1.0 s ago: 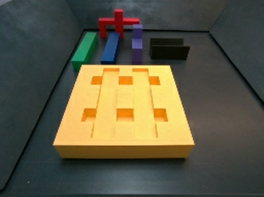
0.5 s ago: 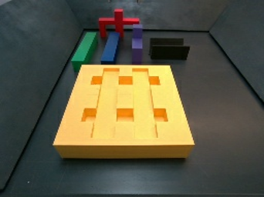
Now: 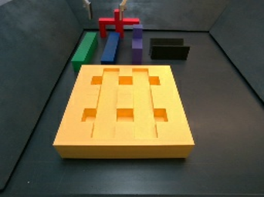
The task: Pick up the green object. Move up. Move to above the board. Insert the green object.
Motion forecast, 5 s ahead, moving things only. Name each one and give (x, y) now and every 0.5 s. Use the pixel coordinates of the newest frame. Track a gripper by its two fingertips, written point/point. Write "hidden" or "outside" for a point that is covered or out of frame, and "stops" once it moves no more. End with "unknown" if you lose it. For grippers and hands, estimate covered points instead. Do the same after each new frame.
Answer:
green block: (85, 51) (85, 51) (85, 51) (85, 51) (84, 50) (84, 49) (83, 44) (81, 38) (77, 13) hidden hidden
robot gripper: (91, 19)/(121, 20) (82, 36)/(108, 37) (75, 42)/(100, 43) (75, 47)/(99, 49) (77, 48)/(95, 49) (80, 49)/(92, 50) (79, 44)/(91, 45) (78, 38)/(90, 39) (74, 14)/(87, 15) outside outside

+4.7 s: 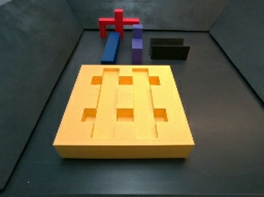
green block: hidden hidden hidden hidden (86, 30) (90, 57) (102, 72) (106, 85) (110, 97) (108, 98) (106, 99)
robot gripper: outside outside outside outside (78, 28)/(106, 30) (82, 55)/(107, 56) (92, 71)/(117, 70) (96, 82)/(120, 82) (100, 94)/(123, 94) (98, 95)/(121, 95) (97, 96)/(119, 96)

